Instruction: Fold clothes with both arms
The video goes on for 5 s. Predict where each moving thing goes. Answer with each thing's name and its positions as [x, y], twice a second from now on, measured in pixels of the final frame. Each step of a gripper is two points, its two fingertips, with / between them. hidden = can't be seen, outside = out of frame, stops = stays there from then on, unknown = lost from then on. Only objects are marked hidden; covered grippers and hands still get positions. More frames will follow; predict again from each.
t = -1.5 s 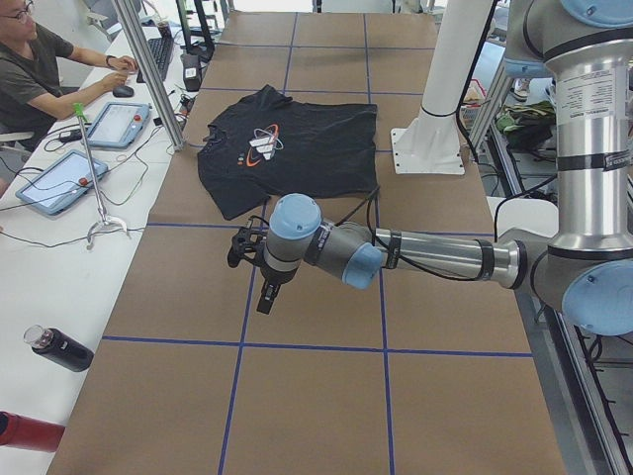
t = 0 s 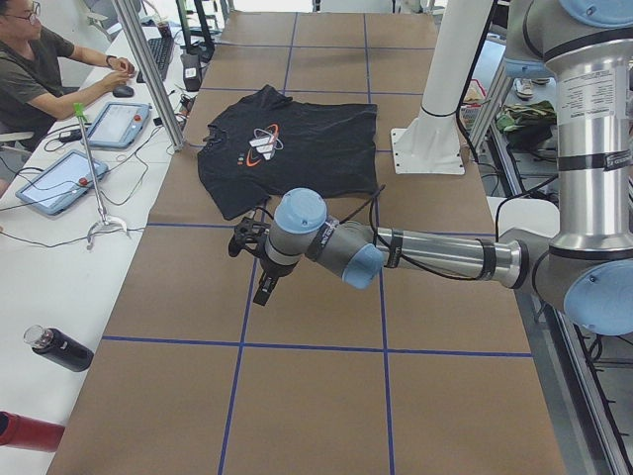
robot's right gripper: [320, 9]/[319, 1] [310, 19]/[310, 11] [286, 44]/[287, 36] [274, 61]/[275, 54] [267, 75]/[268, 67] [268, 83]/[269, 75] [268, 86]/[269, 78] [268, 86]/[269, 81] [268, 84]/[268, 84] [267, 85]/[267, 85] [263, 101]/[263, 101]

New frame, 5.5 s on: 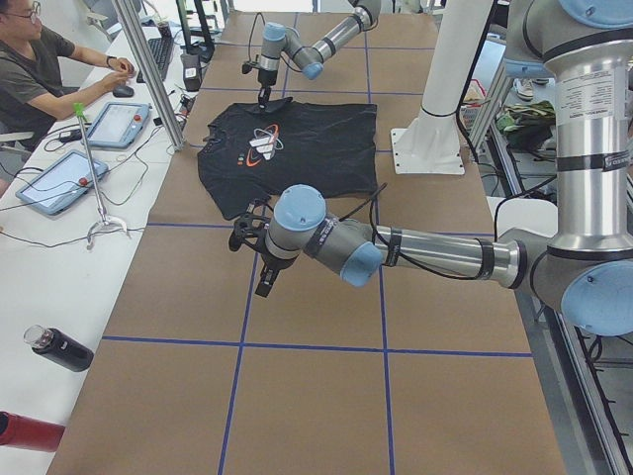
robot's left gripper: [262, 288]/[275, 257] [244, 269]/[257, 239] [219, 245]/[231, 218] [220, 227]/[226, 204] [223, 220]/[226, 201] [228, 220]/[230, 206] [228, 220]/[230, 208] [229, 220]/[230, 211] [230, 221]/[231, 212] [230, 215]/[230, 215] [230, 185]/[230, 185]
robot's right gripper: [263, 111]/[263, 111] [263, 113]/[264, 112] [273, 103]/[277, 99] [287, 92]/[290, 88] stops

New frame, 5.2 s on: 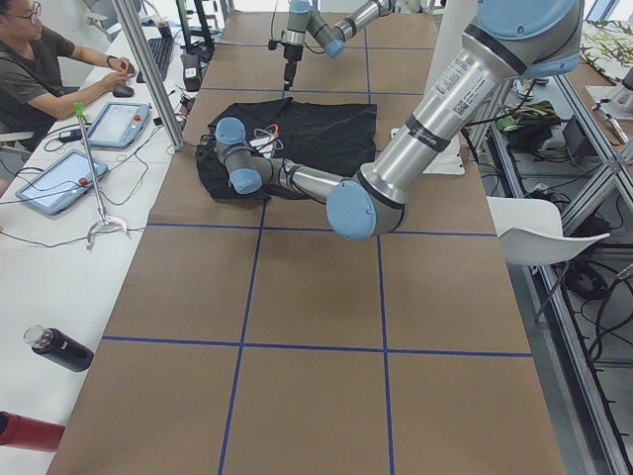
robot's left gripper: [235, 169]/[235, 169] [240, 159]/[240, 159] [240, 159]/[239, 154] [247, 150]/[244, 132] [257, 147]/[255, 128] [258, 148]/[255, 129] [258, 148]/[255, 129] [258, 149]/[255, 130] stops
robot's right gripper: [287, 89]/[291, 85] [287, 89]/[291, 85] [287, 90]/[291, 86] [290, 87]/[297, 85] [322, 90]/[331, 88] [352, 100]/[362, 97] [364, 105]/[374, 100] [367, 105]/[376, 101] [368, 106]/[377, 102] stops

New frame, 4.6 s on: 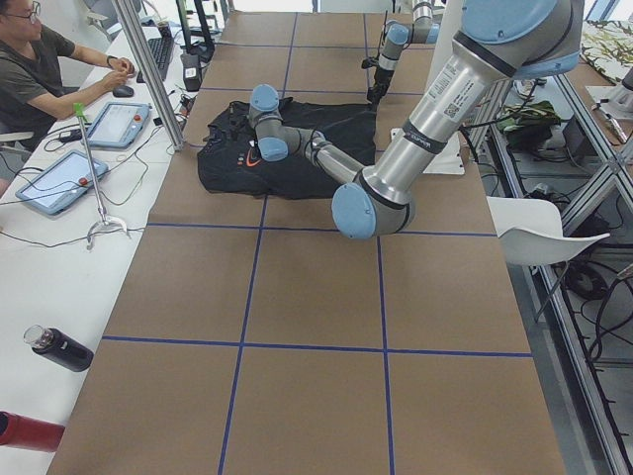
robot's left gripper: [258, 153]/[256, 134] [259, 153]/[256, 134] [262, 156]/[258, 137] [294, 158]/[287, 139] [331, 173]/[324, 155] [355, 188]/[350, 171] [363, 194]/[359, 179] [368, 195]/[364, 180] [371, 196]/[367, 183] [370, 194]/[369, 188] [375, 188]/[374, 188]

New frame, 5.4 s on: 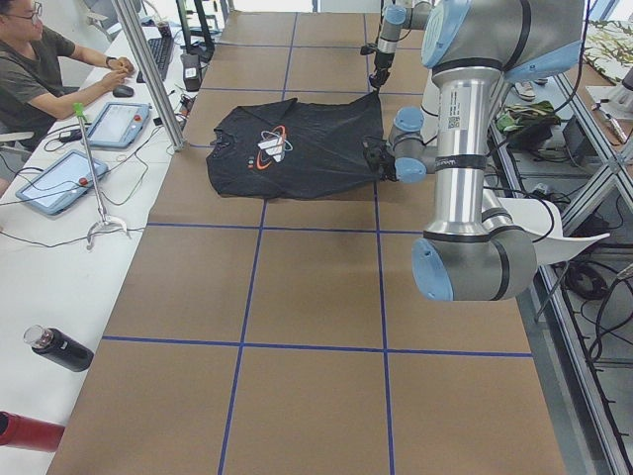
black printed T-shirt: [296, 147] [289, 148] [282, 148] [276, 149] [271, 149] [266, 149] [264, 149] [262, 149] stops
robot's left gripper: [384, 177]/[384, 177] [379, 164]/[379, 164] [338, 157]/[338, 157] [299, 171]/[299, 170] [273, 171]/[273, 171] [254, 180]/[254, 180] [243, 186]/[243, 185] [238, 191]/[238, 191] [234, 195]/[234, 193] [230, 194]/[227, 185] [227, 190]/[223, 178]
robot's right gripper: [375, 95]/[376, 95] [363, 85]/[363, 85] [331, 77]/[331, 77] [300, 74]/[301, 74] [279, 78]/[279, 78] [265, 82]/[265, 82] [256, 90]/[256, 90] [249, 93]/[250, 93] [245, 95]/[246, 94] [241, 95]/[249, 93] [266, 91]/[274, 88]

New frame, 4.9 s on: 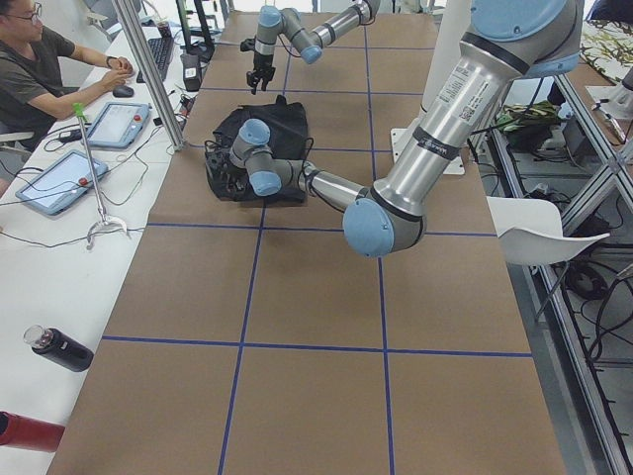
black printed T-shirt: [259, 151] [259, 151] [259, 151] [259, 151] [259, 151] [271, 145] [292, 137] [310, 132] [319, 131] [325, 130] [325, 130]
robot's left gripper: [227, 190]/[223, 179] [227, 190]/[223, 179] [227, 190]/[223, 179] [228, 192]/[223, 180] [228, 192]/[223, 180] [228, 189]/[224, 177] [232, 178]/[228, 165] [246, 163]/[242, 150] [272, 163]/[266, 149] [302, 174]/[295, 161] [312, 180]/[306, 168]
robot's right gripper: [261, 92]/[270, 89] [288, 94]/[298, 90] [295, 103]/[304, 99] [297, 106]/[304, 102] [301, 104]/[301, 104] [318, 89]/[318, 89] [362, 87]/[362, 87] [396, 90]/[397, 87] [368, 78]/[377, 71] [342, 71]/[353, 66] [334, 74]/[346, 70]

